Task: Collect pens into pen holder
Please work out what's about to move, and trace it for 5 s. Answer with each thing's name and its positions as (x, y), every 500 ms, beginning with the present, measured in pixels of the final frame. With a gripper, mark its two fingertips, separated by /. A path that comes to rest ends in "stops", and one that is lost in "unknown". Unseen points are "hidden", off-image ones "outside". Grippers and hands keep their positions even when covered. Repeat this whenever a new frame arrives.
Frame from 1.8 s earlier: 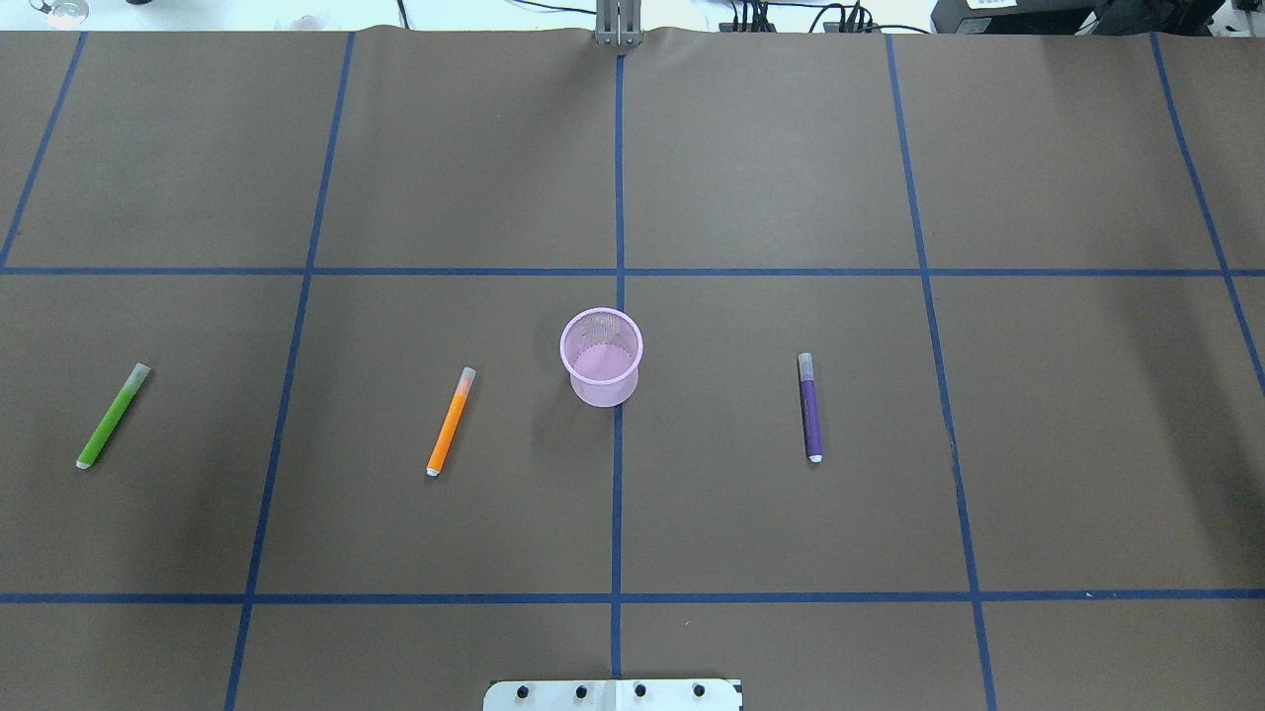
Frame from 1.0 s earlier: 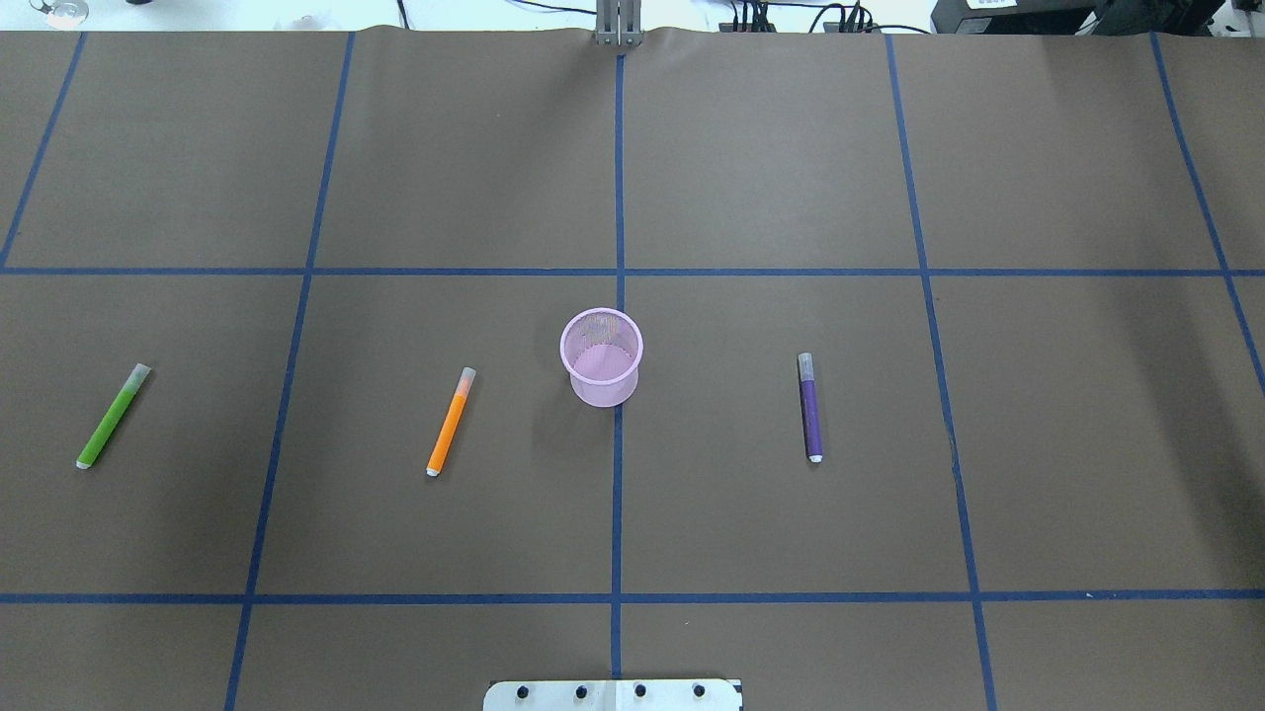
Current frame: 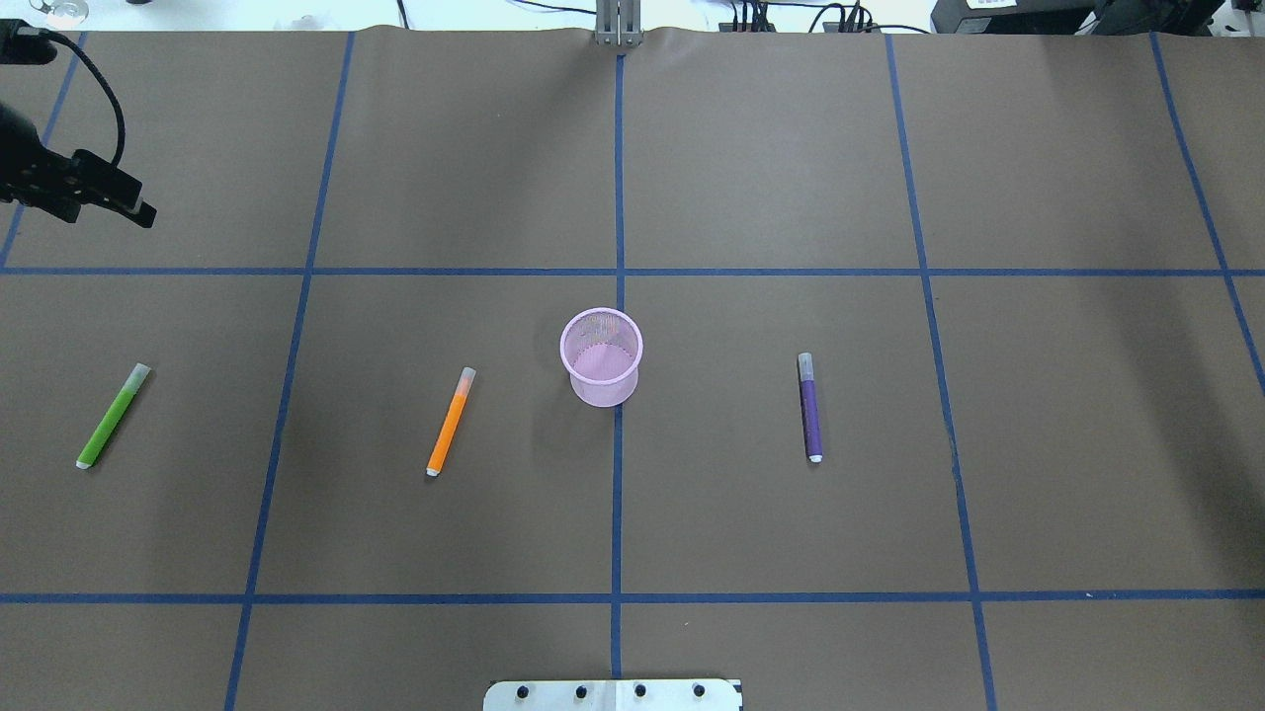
green pen: (113, 415) (113, 415) (113, 415) (113, 415) (113, 415) (113, 415) (113, 415) (124, 399) (137, 382) (198, 332) (337, 230)
robot's left gripper: (82, 223)/(153, 230) (102, 290)/(170, 307) (99, 335)/(166, 354) (100, 354)/(165, 373) (99, 370)/(163, 388) (108, 382)/(151, 395) (113, 389)/(148, 399) (124, 394)/(143, 399) (131, 387)/(143, 390) (202, 291)/(214, 295) (342, 163)/(356, 164)

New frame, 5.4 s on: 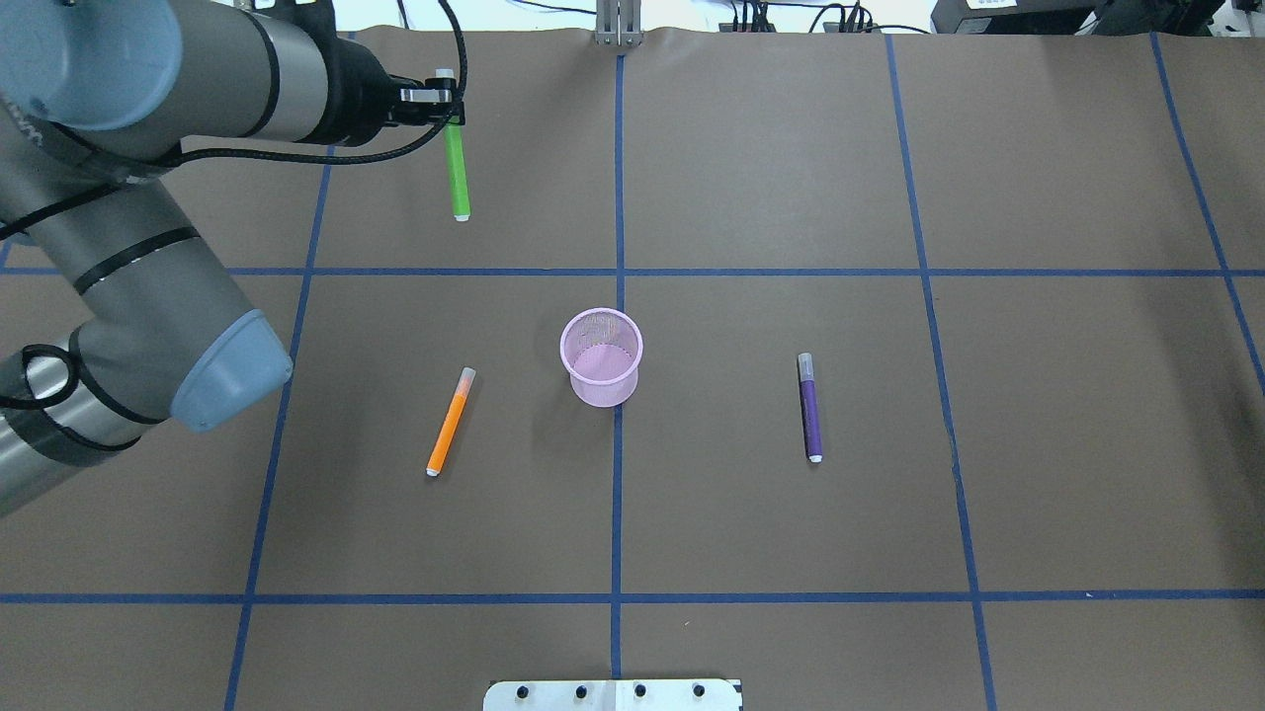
green pen: (455, 144) (484, 141) (513, 139) (536, 137) (536, 140) (533, 143) (549, 177) (574, 223) (590, 261) (603, 296) (605, 317)
robot's left gripper: (443, 114)/(458, 114) (498, 92)/(513, 91) (525, 100)/(539, 99) (529, 107)/(542, 107) (528, 110)/(541, 110) (526, 112)/(540, 111) (523, 114)/(536, 114) (557, 173)/(570, 174) (602, 254)/(615, 256) (599, 267)/(612, 270) (599, 281)/(612, 285)

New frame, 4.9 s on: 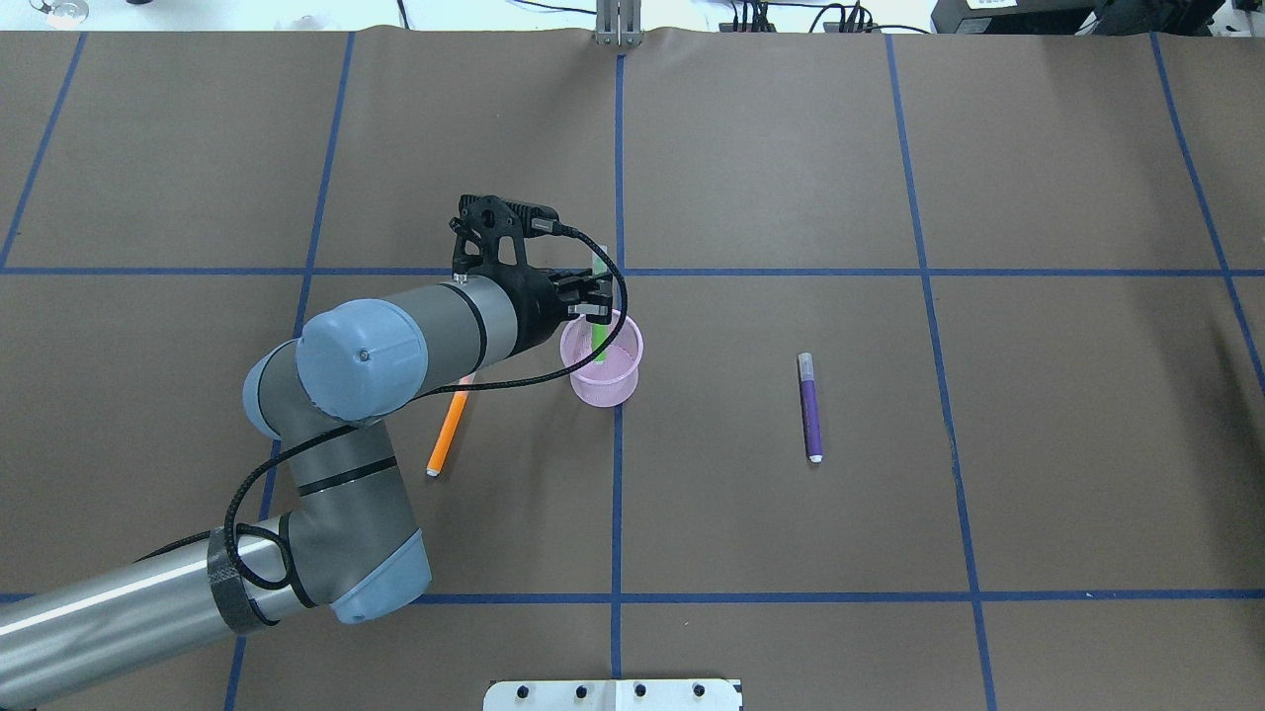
green pen: (601, 306) (613, 340) (603, 342) stops
yellow pen: hidden hidden (1258, 156) (1157, 127) (1052, 117) (939, 138) (875, 163) (834, 170) (824, 170) stops
robot's left gripper: (597, 277)/(610, 280) (583, 281)/(633, 293) (561, 263)/(632, 279) (482, 246)/(553, 254) (449, 287)/(522, 292) (426, 333)/(496, 345) (434, 371)/(501, 385) (436, 377)/(496, 390) (439, 385)/(489, 397) (444, 393)/(481, 402) (457, 397)/(469, 400)
robot's right gripper: outside outside (1254, 131)/(1263, 127) (1178, 73)/(1189, 69) (1038, 78)/(1049, 77) (937, 102)/(948, 102) (870, 131)/(882, 130) (829, 135)/(840, 134) (821, 135)/(833, 134) stops

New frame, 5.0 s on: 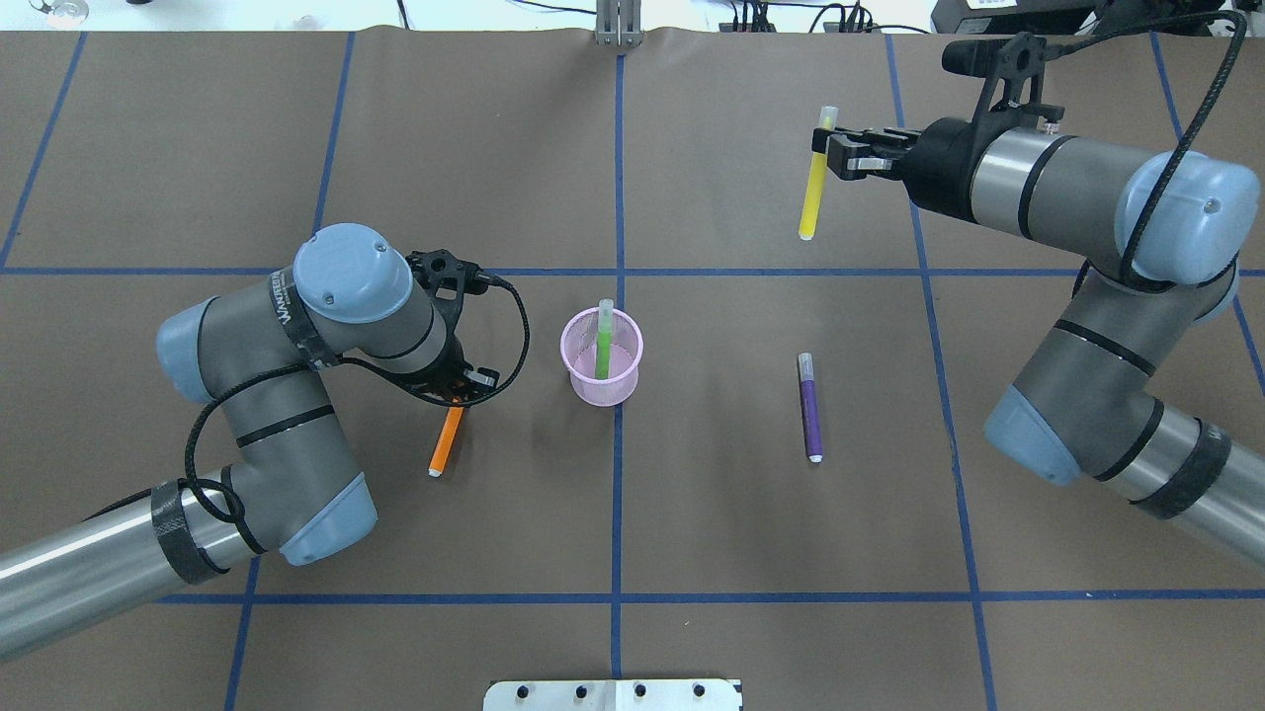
yellow pen: (816, 174) (787, 169) (703, 206) (644, 257) (627, 297) (611, 338) stops
orange pen: (453, 421) (444, 375) (412, 307) (391, 272) (385, 267) (380, 263) (432, 235) (485, 207) (523, 201) (561, 245) (569, 257)
robot's left gripper: (457, 397)/(469, 400) (449, 348)/(462, 351) (413, 268)/(426, 271) (394, 242)/(407, 246) (388, 239)/(401, 243) (386, 235)/(399, 238) (407, 191)/(420, 194) (468, 143)/(480, 143) (533, 179)/(545, 179) (561, 218)/(572, 218) (563, 225)/(574, 225)
robot's right gripper: (813, 139)/(825, 138) (783, 132)/(795, 130) (688, 171)/(701, 169) (619, 242)/(633, 239) (600, 293)/(614, 289) (580, 312)/(628, 298) (571, 303)/(648, 292) (672, 300)/(748, 306) (759, 342)/(833, 350) (779, 365)/(851, 364) (780, 374)/(842, 374)

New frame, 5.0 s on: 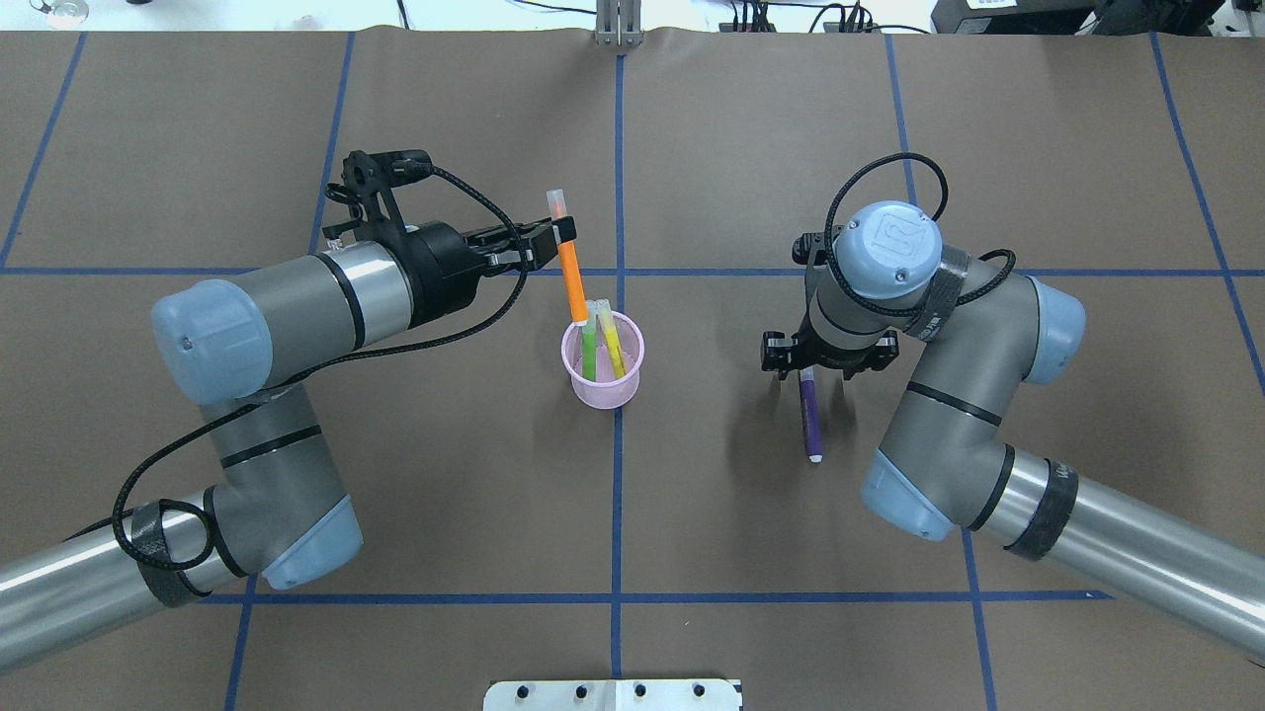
orange pen: (569, 257) (564, 260) (562, 262) (561, 263) (561, 263) (559, 263) (555, 263) (559, 265) (571, 272) (580, 281) (586, 301)
purple pen: (810, 407) (810, 407) (810, 407) (810, 407) (810, 407) (810, 407) (810, 407) (808, 398) (799, 369) (798, 339) (798, 325)
robot's left gripper: (563, 225)/(574, 225) (559, 229)/(570, 229) (558, 230)/(568, 230) (557, 231)/(567, 231) (556, 230)/(567, 231) (554, 231)/(565, 231) (551, 232)/(561, 232) (552, 233)/(563, 234) (565, 241)/(576, 241) (574, 250)/(585, 250) (582, 271)/(593, 271)
robot's right gripper: (780, 374)/(842, 374) (787, 378)/(816, 378) (793, 377)/(815, 377) (786, 374)/(824, 374) (787, 375)/(824, 376) (787, 378)/(824, 379) (791, 379)/(819, 380) (797, 377)/(809, 378) (788, 336)/(801, 337) (787, 305)/(800, 305) (788, 293)/(800, 293)

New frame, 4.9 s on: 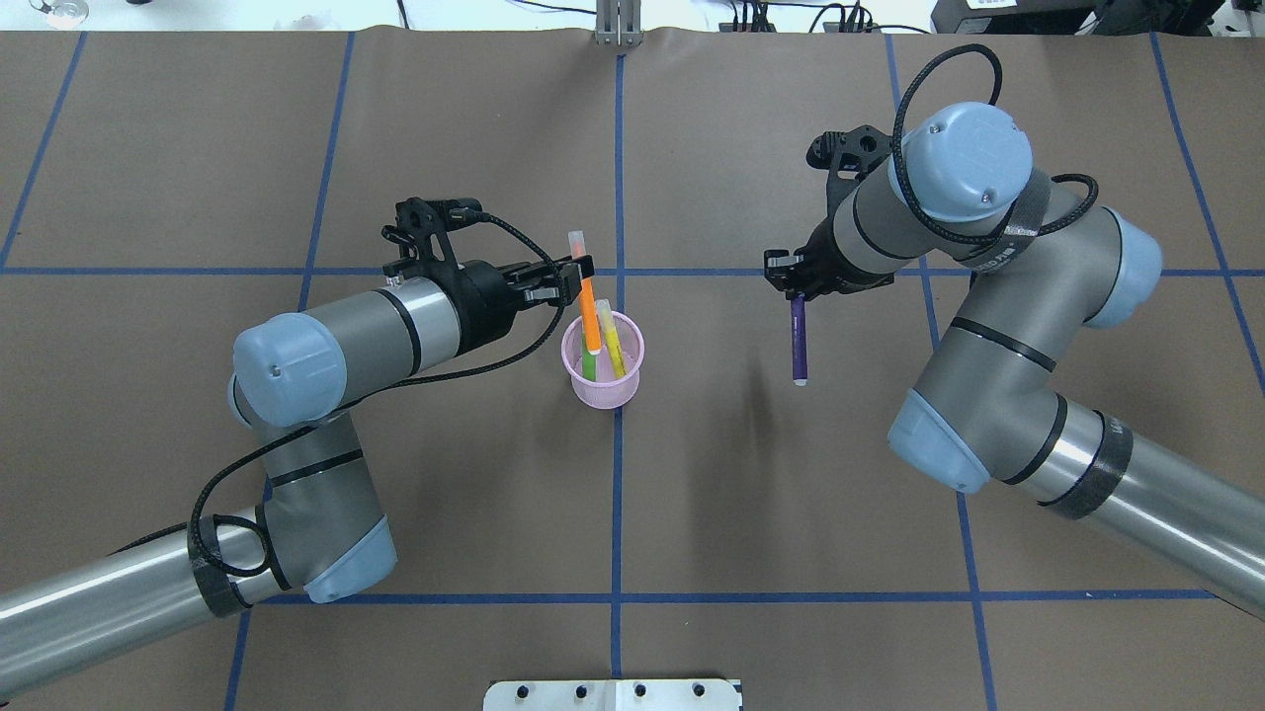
orange pen: (585, 294) (593, 321) (615, 348) (616, 351) (617, 352) stops
purple pen: (798, 326) (794, 315) (779, 273) (737, 237) (684, 243) (625, 270) (610, 297) (608, 317) (601, 338) stops
robot's left gripper: (581, 263)/(591, 263) (587, 289)/(598, 290) (578, 292)/(617, 296) (551, 277)/(609, 280) (415, 215)/(474, 205) (368, 205)/(426, 192) (346, 206)/(403, 192) (344, 208)/(401, 193) (335, 214)/(392, 203) (327, 208)/(384, 200) (266, 212)/(323, 211)
robot's right gripper: (788, 295)/(800, 295) (784, 287)/(797, 288) (770, 235)/(784, 236) (731, 187)/(745, 188) (673, 190)/(687, 190) (617, 236)/(631, 235) (600, 264)/(614, 262) (597, 286)/(610, 284) (580, 307)/(601, 303) (539, 311)/(613, 295) (587, 284)/(669, 268)

